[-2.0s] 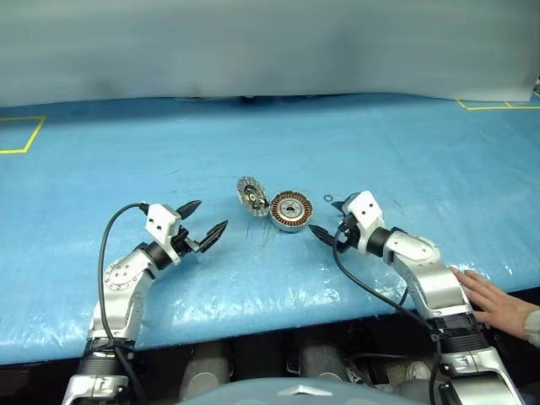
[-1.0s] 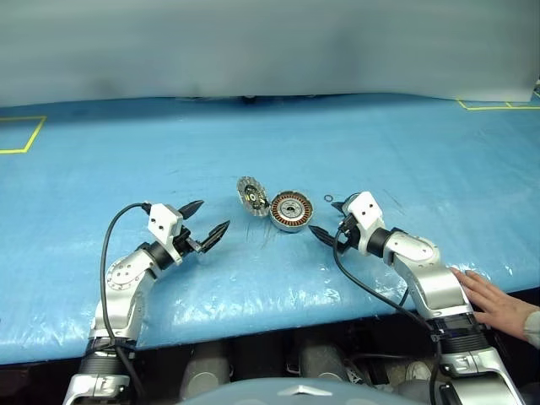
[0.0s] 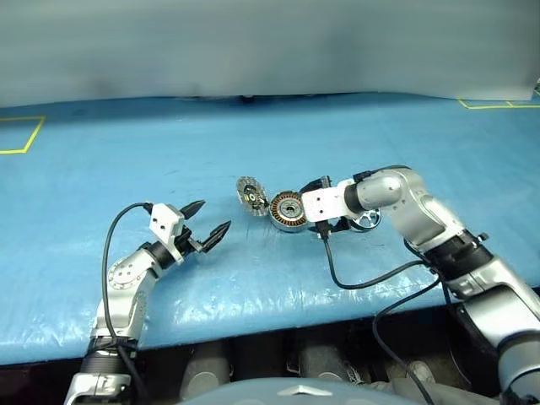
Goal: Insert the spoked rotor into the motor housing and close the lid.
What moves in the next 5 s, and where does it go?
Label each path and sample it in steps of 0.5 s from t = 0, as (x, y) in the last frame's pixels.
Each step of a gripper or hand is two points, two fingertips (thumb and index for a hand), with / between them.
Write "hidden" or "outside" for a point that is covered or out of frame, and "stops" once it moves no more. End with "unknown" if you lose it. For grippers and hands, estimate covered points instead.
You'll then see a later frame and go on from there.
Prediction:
motor housing with copper coils: (291, 211) (290, 213) (288, 217) (288, 217) (291, 218) (282, 225) (263, 231) (253, 228) (235, 235) stops
round metal motor lid: (252, 197) (253, 195) (254, 190) (254, 190) (257, 190) (261, 185) (261, 186) (260, 184) (236, 188) stops
left gripper: (205, 201)/(231, 221) (206, 203)/(232, 222) (205, 206)/(231, 224) (206, 207)/(232, 224) (204, 208)/(231, 225) (202, 211)/(229, 228) (196, 216)/(223, 233) (188, 219)/(216, 235) (185, 219)/(213, 235) (181, 221)/(210, 239) (187, 217)/(213, 236)
right gripper: (304, 226)/(298, 194) (311, 227)/(292, 203) (309, 230)/(289, 205) (304, 228)/(285, 211) (301, 227)/(289, 213) (286, 239)/(283, 221) (256, 251)/(265, 231) (241, 246)/(255, 223) (224, 249)/(246, 217) (287, 207)/(316, 195) (301, 209)/(327, 200)

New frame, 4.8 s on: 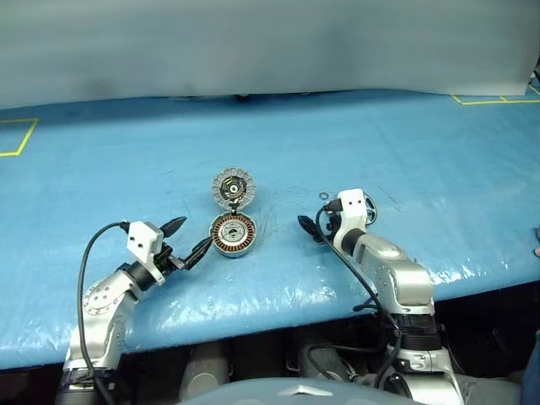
small dark washer ring: (324, 196) hidden hidden (269, 212) (240, 226) (230, 232) (232, 232) stops
spoked rotor: (359, 209) (371, 202) stops
left gripper: (186, 217)/(213, 236) (188, 217)/(214, 236) (188, 217)/(215, 238) (188, 218)/(216, 239) (192, 222)/(218, 245) (195, 225)/(221, 249) stops
right gripper: (298, 216)/(327, 205) (306, 197)/(327, 193) (289, 205)/(301, 201) (267, 214)/(272, 209) (238, 228)/(242, 222) (228, 235)/(232, 228) (230, 235)/(233, 229) (230, 233)/(234, 226) (229, 230)/(234, 221) stops

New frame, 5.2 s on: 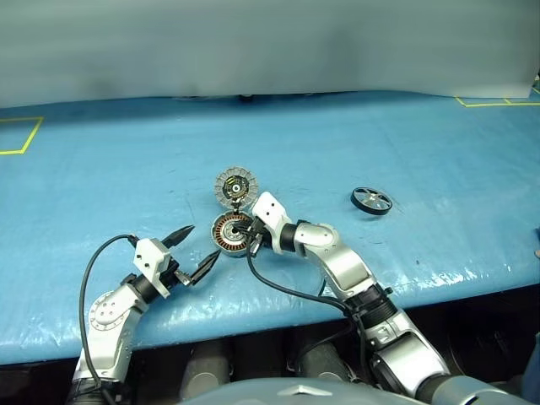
right gripper: (232, 228)/(234, 224) (232, 229)/(234, 225) (233, 221)/(235, 217) (234, 223)/(237, 219) (235, 229)/(237, 224) (236, 232)/(238, 227) (236, 230)/(237, 225) (236, 229)/(238, 224) (233, 226)/(235, 222) (234, 226)/(236, 221) (238, 215)/(240, 210)

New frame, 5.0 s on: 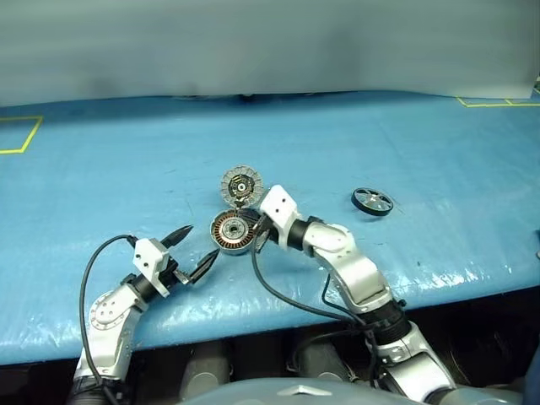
spoked rotor: (370, 201) (370, 201) (370, 201) (312, 193) (289, 197) (284, 197) (285, 198) (287, 198) (289, 198) (260, 209) (242, 217)
right gripper: (238, 215)/(240, 210) (352, 197)/(357, 190) (359, 199)/(369, 191) (364, 196)/(374, 188) (324, 194)/(335, 188) (294, 206)/(300, 197) (289, 207)/(294, 199) (291, 207)/(296, 200) (294, 206)/(297, 200) (267, 216)/(270, 211) (249, 224)/(252, 219)
human hand: outside outside (371, 169)/(343, 165) (332, 194)/(293, 187) (357, 101)/(378, 76) (504, 214)/(505, 196) (515, 221)/(515, 195) (507, 219)/(510, 194) (498, 218)/(505, 193) stops

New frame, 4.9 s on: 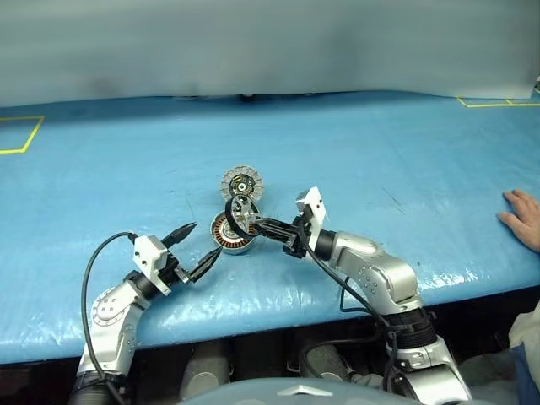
round metal motor lid: (241, 186) (243, 186) (241, 186) (241, 186) (241, 186) (241, 186) (235, 186) (228, 204) (224, 222) (223, 226) (224, 227)
spoked rotor: (243, 217) (240, 218) (232, 227) (232, 229) (232, 229) (232, 229) (230, 229) (229, 230) hidden hidden hidden
left gripper: (197, 223)/(223, 246) (196, 224)/(222, 247) (196, 224)/(221, 247) (195, 224)/(220, 246) (193, 223)/(219, 246) (193, 221)/(219, 244) (194, 221)/(219, 244) (193, 223)/(218, 246) (188, 227)/(214, 248) (184, 230)/(211, 251) (182, 230)/(208, 251)
right gripper: (250, 224)/(252, 219) (246, 224)/(249, 220) (247, 231)/(251, 223) (240, 232)/(246, 223) (224, 233)/(227, 229) (249, 188)/(252, 184) (243, 175)/(246, 171) (233, 193)/(236, 188) (225, 224)/(229, 220) (223, 235)/(227, 228) (220, 230)/(227, 218)

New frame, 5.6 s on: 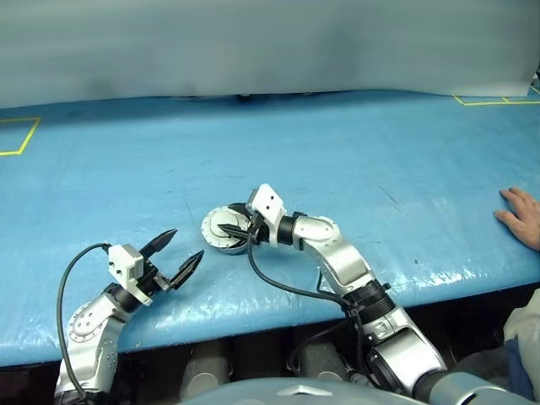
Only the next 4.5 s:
round metal motor lid: (225, 227) (224, 227) (225, 227) (228, 228) (230, 230) (231, 230) (233, 230) stops
left gripper: (178, 230)/(204, 250) (179, 229)/(206, 249) (178, 229)/(205, 249) (179, 228)/(206, 248) (180, 228)/(207, 248) (180, 227)/(207, 246) (180, 225)/(208, 244) (213, 224)/(224, 233) (216, 228)/(220, 230) (217, 227)/(221, 230)
right gripper: (217, 225)/(228, 206) (210, 235)/(228, 202) (211, 234)/(227, 208) (214, 236)/(227, 211) (217, 238)/(229, 213) (219, 239)/(230, 213) (220, 239)/(230, 213) (221, 239)/(232, 213) (222, 240)/(234, 213) (220, 246)/(236, 213)

